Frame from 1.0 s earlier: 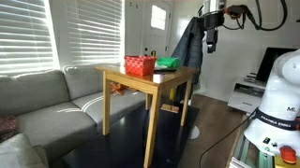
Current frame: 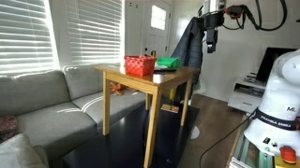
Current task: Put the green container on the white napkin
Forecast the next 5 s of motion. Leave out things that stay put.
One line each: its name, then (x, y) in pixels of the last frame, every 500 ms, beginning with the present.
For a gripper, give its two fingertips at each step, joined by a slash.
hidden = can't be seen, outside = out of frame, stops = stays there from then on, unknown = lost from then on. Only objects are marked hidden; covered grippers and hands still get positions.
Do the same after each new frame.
gripper: (213, 51)/(210, 53) (213, 51)/(210, 53) (213, 51)/(210, 53) (212, 51)/(209, 53) (199, 47)/(194, 48) (184, 46)/(178, 46) (174, 48)/(167, 49) (173, 48)/(167, 50) (173, 55)/(166, 56) (171, 59)/(165, 60) (169, 61)/(166, 61)

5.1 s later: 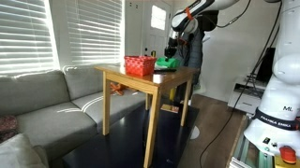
green container: (167, 63) (167, 63) (167, 63) (168, 62) (168, 60) (164, 55) (161, 55) (160, 58) (158, 62) stops
gripper: (169, 61)/(166, 61) (169, 58)/(165, 59) (168, 58)/(164, 59) (166, 61)/(165, 61) (166, 59)/(165, 60) (164, 53)/(163, 53) (159, 53)/(158, 53) (157, 56)/(157, 56) (156, 60)/(155, 60) (155, 61)/(154, 62) (157, 58)/(154, 59)

